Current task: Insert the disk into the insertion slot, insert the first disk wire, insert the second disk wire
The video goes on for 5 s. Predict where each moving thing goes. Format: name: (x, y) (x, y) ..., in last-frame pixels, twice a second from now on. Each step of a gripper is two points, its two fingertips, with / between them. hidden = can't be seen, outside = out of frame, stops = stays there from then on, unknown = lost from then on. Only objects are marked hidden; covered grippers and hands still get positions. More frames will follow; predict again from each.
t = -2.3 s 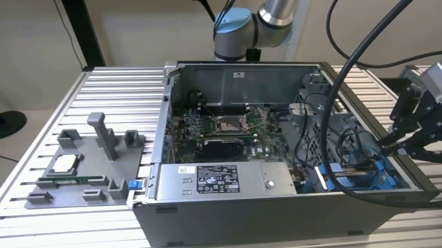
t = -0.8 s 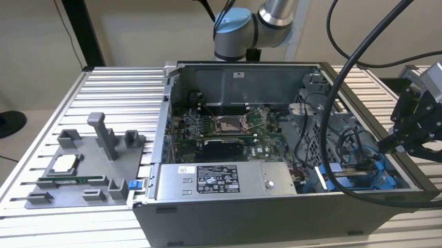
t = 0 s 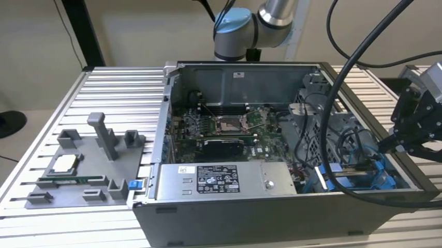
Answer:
black disk cable: (349, 146) (349, 145) (348, 144) (347, 142) (346, 141) (344, 141) (343, 141) (342, 141) stops
gripper: (383, 147)/(383, 147) (383, 147)/(383, 147) (381, 144)/(381, 144) (376, 142)/(376, 142) (370, 140)/(370, 140) (364, 139)/(364, 139) (360, 139)/(360, 139) (359, 141)/(359, 141) (356, 143)/(356, 143) stops

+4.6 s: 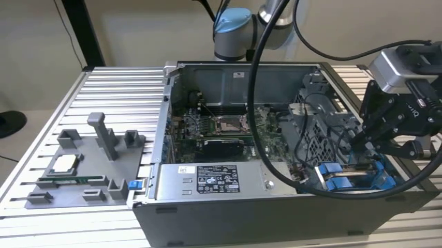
gripper: (355, 146)/(355, 146) (355, 146)/(355, 146) (353, 146)/(353, 146) (352, 146)/(352, 146) (351, 147)/(351, 147) (351, 148)/(351, 148) (354, 152)/(354, 152) (355, 156)/(355, 156) (355, 159)/(355, 159) stops

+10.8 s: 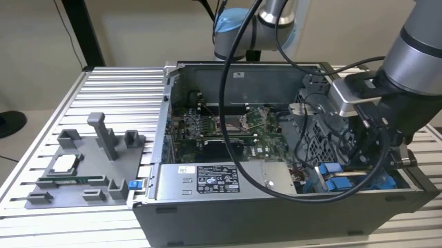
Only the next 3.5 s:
gripper: (354, 159)/(354, 159) (354, 159)/(354, 159) (353, 161)/(353, 161) (351, 163)/(351, 163) (346, 134)/(370, 177) (351, 125)/(377, 168) (356, 117)/(384, 161) (356, 117)/(384, 160)

